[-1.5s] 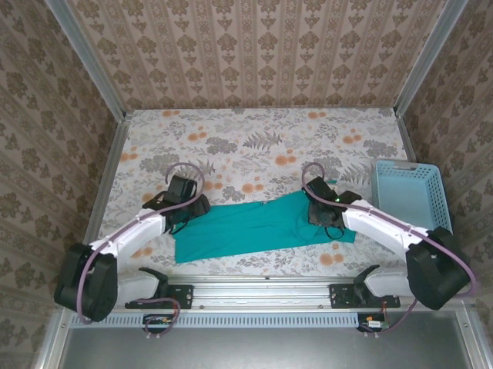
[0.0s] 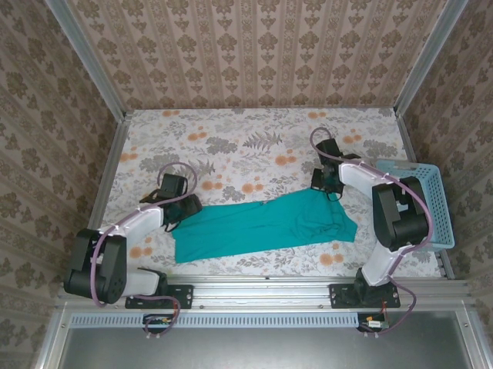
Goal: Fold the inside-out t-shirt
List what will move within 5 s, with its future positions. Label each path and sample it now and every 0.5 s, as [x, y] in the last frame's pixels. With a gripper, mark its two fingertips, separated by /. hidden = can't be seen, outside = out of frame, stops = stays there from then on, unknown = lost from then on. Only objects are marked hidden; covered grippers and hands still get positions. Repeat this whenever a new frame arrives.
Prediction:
teal t-shirt: [266, 224] [266, 220] [266, 216] [266, 214] [266, 214] [263, 211] [261, 210] [259, 210] [256, 210] stops
robot's left gripper: [181, 212]/[195, 205] [178, 213]/[192, 205] [174, 209]/[190, 200] [173, 211]/[187, 204] [182, 212]/[186, 210] [179, 201]/[180, 201] [169, 200]/[179, 195] [179, 206]/[194, 199] [174, 208]/[188, 198] [185, 195]/[202, 186] [180, 200]/[193, 190]
robot's right gripper: [321, 187]/[322, 187] [329, 174]/[329, 174] [322, 172]/[333, 175] [314, 191]/[328, 193] [319, 207]/[333, 210] [323, 211]/[336, 213] [324, 213]/[336, 215] [308, 205]/[321, 205] [320, 219]/[329, 220] [296, 186]/[309, 188] [303, 194]/[314, 198]

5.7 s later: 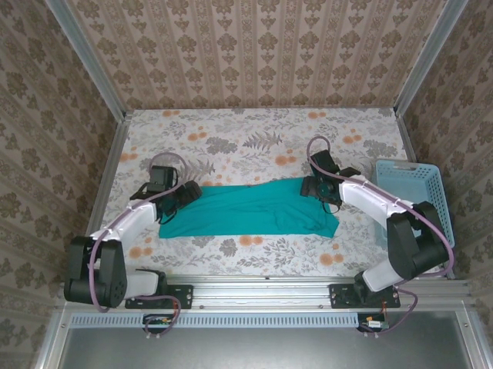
teal t-shirt: [252, 209] [250, 208] [236, 206] [236, 206] [236, 207] [263, 211] [283, 213] [266, 215] [255, 216] [249, 214] [246, 214]
robot's left gripper: [177, 203]/[196, 192] [174, 209]/[191, 196] [163, 208]/[180, 192] [162, 209]/[178, 192] [163, 209]/[180, 193] [186, 215]/[205, 202] [188, 222]/[207, 214] [197, 223]/[212, 219] [197, 223]/[211, 219] [201, 220]/[212, 217] [210, 219]/[219, 216]
robot's right gripper: [308, 190]/[331, 196] [309, 202]/[332, 208] [295, 200]/[318, 206] [296, 200]/[312, 204] [299, 201]/[300, 201] [326, 195]/[327, 195] [336, 176]/[336, 176] [286, 188]/[287, 187] [246, 196]/[247, 196] [231, 197]/[232, 197] [224, 196]/[225, 196]

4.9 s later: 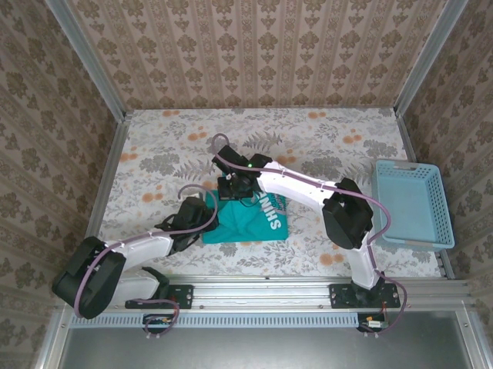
teal t-shirt: [246, 214] [245, 214] [243, 214] [243, 214] [243, 214] [243, 214] [243, 214] [248, 218] [254, 218] stops
robot's left gripper: [206, 218]/[216, 216] [215, 224]/[222, 222] [193, 227]/[205, 222] [203, 209]/[223, 206] [225, 203]/[241, 205] [190, 230]/[200, 229] [209, 220]/[221, 218] [205, 230]/[215, 227] [225, 195]/[235, 194] [212, 206]/[227, 202] [221, 205]/[227, 203]
robot's right gripper: [226, 196]/[227, 196] [220, 195]/[221, 196] [213, 196]/[226, 197] [262, 187]/[276, 187] [292, 191]/[310, 194] [280, 188]/[297, 190] [256, 189]/[269, 187] [282, 208]/[293, 209] [279, 234]/[293, 236] [282, 192]/[297, 194] [264, 186]/[272, 186]

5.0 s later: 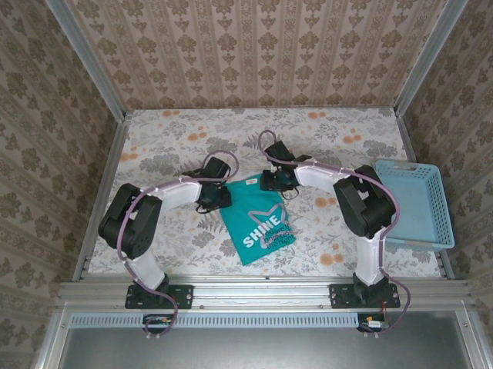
teal t-shirt: [257, 219] [265, 214] [265, 214] [266, 214] [262, 214] [261, 210] [265, 201] [267, 194] [268, 202] [270, 205] [270, 206]
robot's left gripper: [221, 205]/[227, 203] [231, 187]/[241, 186] [230, 192]/[242, 189] [241, 189]/[247, 187] [242, 191]/[244, 190] [236, 177]/[237, 177] [233, 119]/[234, 119] [251, 213]/[252, 213] [245, 203]/[245, 203] [241, 201]/[244, 200] [219, 197]/[234, 195]
robot's right gripper: [264, 186]/[272, 186] [278, 181]/[293, 182] [278, 188]/[293, 190] [272, 186]/[284, 187] [273, 189]/[273, 189] [275, 175]/[276, 175] [280, 121]/[281, 121] [287, 201]/[288, 201] [289, 198]/[290, 198] [286, 195]/[286, 195] [291, 190]/[309, 190]

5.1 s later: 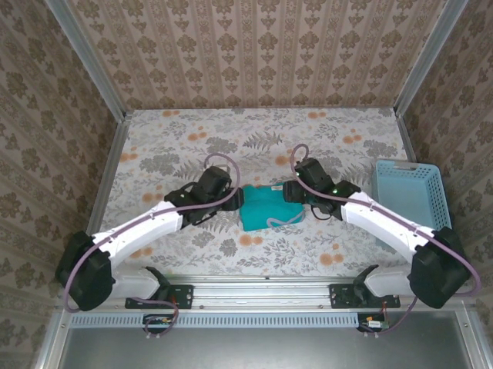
teal t-shirt: [270, 207] [270, 206] [270, 206] [283, 194] [305, 176] [327, 157] [340, 150] [350, 145] [360, 141] stops
robot's left gripper: [223, 196]/[239, 196] [232, 207]/[242, 206] [218, 198]/[232, 196] [187, 201]/[204, 196] [179, 205]/[197, 199] [179, 207]/[197, 201] [179, 206]/[197, 200] [179, 204]/[197, 198] [169, 197]/[195, 189] [133, 195]/[161, 185] [141, 188]/[168, 184]
robot's right gripper: [289, 189]/[308, 188] [282, 207]/[299, 206] [272, 205]/[296, 201] [272, 197]/[296, 193] [311, 167]/[334, 162] [307, 155]/[331, 149] [310, 164]/[332, 157] [339, 153]/[360, 147] [321, 155]/[347, 148] [329, 180]/[358, 181] [331, 175]/[359, 175]

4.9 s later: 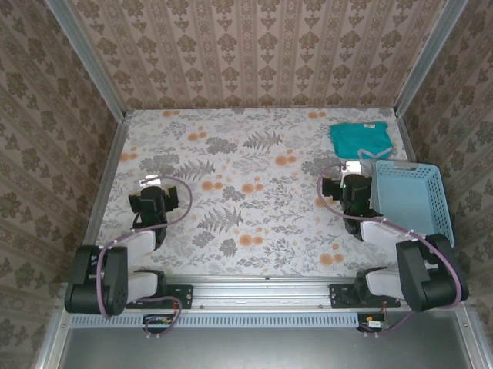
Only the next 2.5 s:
robot's left gripper: [139, 193]/[166, 188] [141, 185]/[168, 181] [144, 175]/[170, 173] stops

